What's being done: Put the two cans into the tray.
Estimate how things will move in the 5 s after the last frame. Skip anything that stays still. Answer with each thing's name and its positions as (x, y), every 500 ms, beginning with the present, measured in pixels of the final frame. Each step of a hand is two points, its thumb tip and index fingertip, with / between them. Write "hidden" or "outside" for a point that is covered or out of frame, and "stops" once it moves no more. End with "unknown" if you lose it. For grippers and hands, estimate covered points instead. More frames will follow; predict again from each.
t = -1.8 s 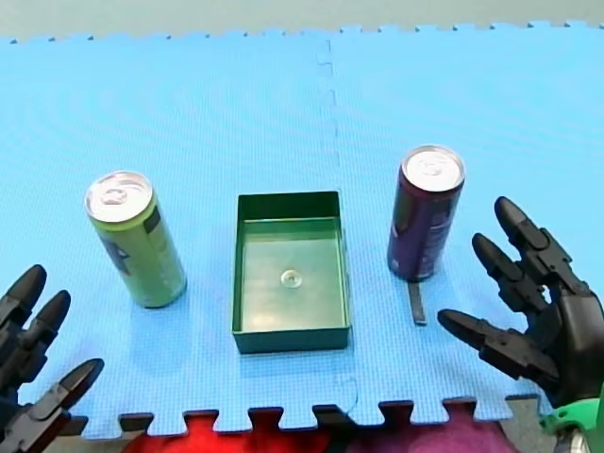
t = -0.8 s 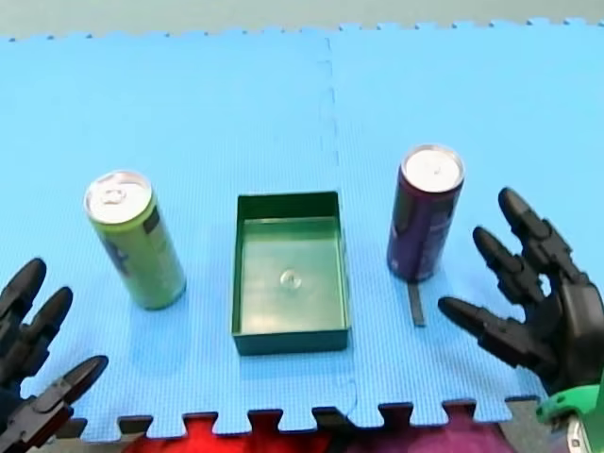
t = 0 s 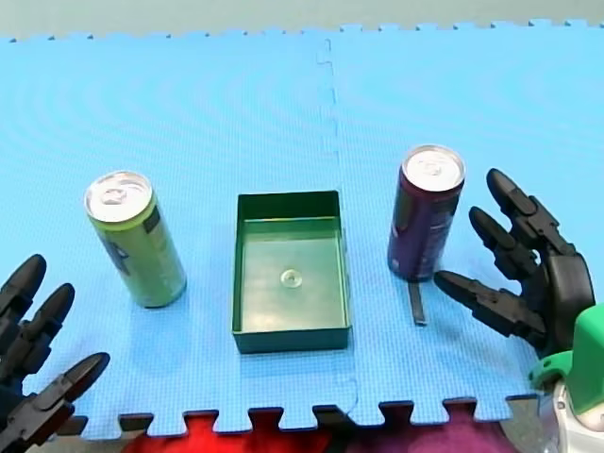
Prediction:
purple can: (425, 212) (425, 212) (425, 212) (425, 212) (425, 212) (425, 212) (425, 212) (425, 212) (424, 212) (422, 211) (401, 207)
left hand: (106, 356)/(40, 258) (103, 359)/(38, 261) (101, 361)/(36, 264) (97, 364)/(33, 268) (93, 364)/(29, 269) (89, 363)/(26, 268) (89, 365)/(28, 270) (88, 367)/(28, 272) stops
right hand: (437, 276)/(491, 172) (428, 268)/(478, 165) (420, 260)/(465, 158) (415, 256)/(458, 155) (409, 251)/(452, 154) (404, 245)/(447, 152) (401, 243)/(443, 150) (397, 243)/(440, 150) (394, 241)/(437, 148) (390, 239)/(433, 147) (379, 236)/(406, 143)

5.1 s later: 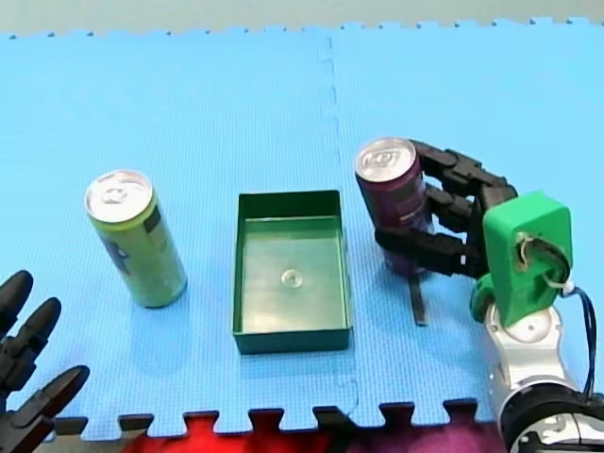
purple can: (395, 206) (394, 208) (401, 205) (387, 149) (367, 135) (321, 139) (288, 156) (283, 182) (285, 193) (291, 191) (297, 189)
right hand: (377, 235)/(400, 143) (377, 239)/(396, 144) (382, 234)/(408, 143) (364, 182)/(415, 88) (345, 171)/(396, 70) (302, 175)/(347, 73) (270, 190)/(307, 89) (266, 214)/(295, 115) (270, 226)/(298, 127) (275, 225)/(307, 124) (282, 222)/(314, 122)

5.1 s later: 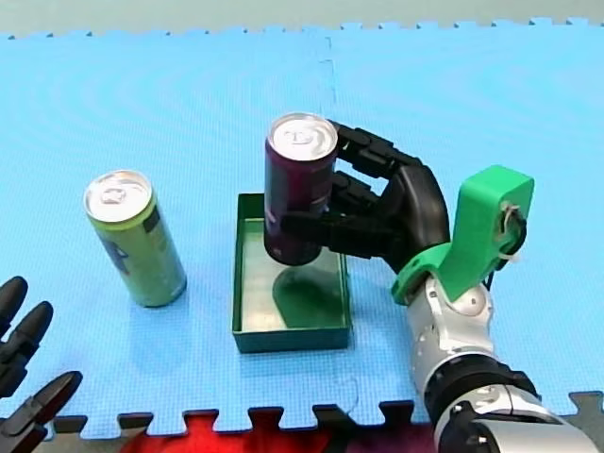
purple can: (298, 188) (302, 182) (303, 177) (299, 177) (286, 179) (281, 187) (284, 197) (285, 205) (287, 217) (289, 219) (294, 217)
left hand: (78, 375)/(22, 279) (79, 375)/(23, 280) (83, 374)/(30, 280) (82, 376)/(28, 281) (79, 377)/(25, 281) (74, 383)/(20, 286) (61, 397)/(10, 301) (50, 407)/(0, 312) (46, 403)/(0, 310) (48, 398)/(0, 306) (53, 392)/(4, 302)
right hand: (283, 221)/(315, 121) (287, 214)/(313, 115) (285, 209)/(305, 111) (281, 209)/(297, 110) (268, 212)/(286, 113) (263, 218)/(282, 119) (265, 230)/(284, 131) (265, 236)/(284, 137) (267, 245)/(285, 147) (269, 247)/(288, 150) (274, 244)/(294, 148)

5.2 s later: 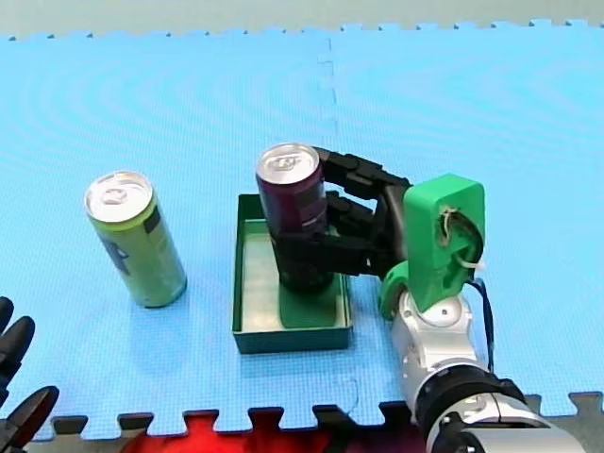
purple can: (296, 216) (300, 222) (303, 227) (301, 225) (295, 209) (293, 198) (293, 196) (293, 195) stops
left hand: (55, 390)/(7, 300) (49, 387)/(3, 298) (48, 386)/(4, 298) (47, 387)/(4, 300) (44, 388)/(3, 300) (42, 388)/(1, 301) (38, 388)/(1, 301) (34, 388)/(0, 301) (33, 387)/(0, 299) (32, 386)/(0, 297) (34, 382)/(0, 294)
right hand: (277, 243)/(297, 147) (280, 251)/(306, 155) (284, 259)/(311, 163) (282, 256)/(308, 161) (276, 239)/(302, 149) (273, 228)/(299, 140) (274, 226)/(300, 138) (272, 223)/(307, 133) (271, 217)/(327, 125) (272, 215)/(343, 120) (279, 213)/(346, 114)

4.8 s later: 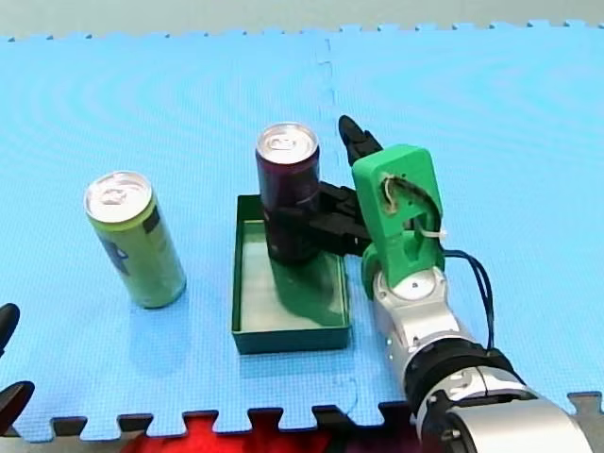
purple can: (290, 193) (296, 188) (296, 190) (298, 185) (300, 181) (297, 190) stops
left hand: (31, 385)/(0, 296) (38, 379)/(0, 291) (43, 376)/(6, 284) (44, 374)/(7, 282) (45, 372)/(7, 280) (46, 371)/(8, 280) (46, 370)/(8, 279) (47, 371)/(8, 279) (48, 369)/(9, 278) (45, 366)/(5, 277) (42, 366)/(2, 277)
right hand: (272, 215)/(343, 119) (288, 210)/(349, 108) (284, 216)/(343, 108) (293, 208)/(342, 104) (302, 201)/(341, 101) (294, 213)/(345, 109) (296, 219)/(342, 109) (302, 225)/(340, 108) (315, 225)/(349, 109) (348, 212)/(387, 100) (402, 197)/(444, 84)

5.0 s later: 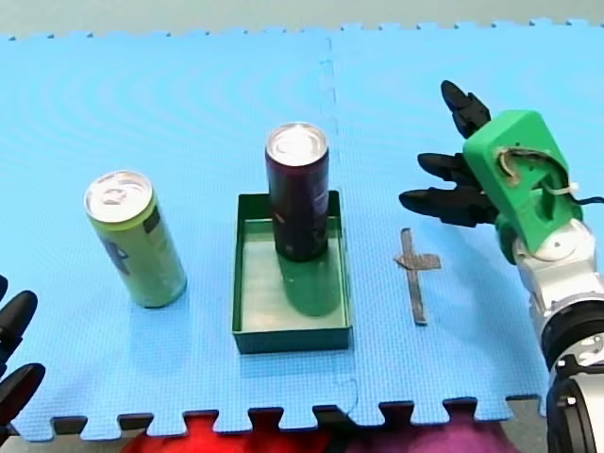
left hand: (42, 366)/(2, 277) (39, 357)/(2, 269) (30, 316)/(0, 230) (50, 296)/(0, 202) (52, 288)/(0, 192) (80, 289)/(22, 193) (101, 288)/(47, 198) (110, 288)/(60, 198) (115, 291)/(74, 199) (119, 295)/(89, 200) (108, 310)/(97, 204)
right hand: (402, 197)/(444, 84) (429, 220)/(474, 108) (434, 245)/(469, 143) (417, 256)/(448, 158) (420, 254)/(454, 157) (425, 245)/(460, 147) (425, 238)/(460, 140) stops

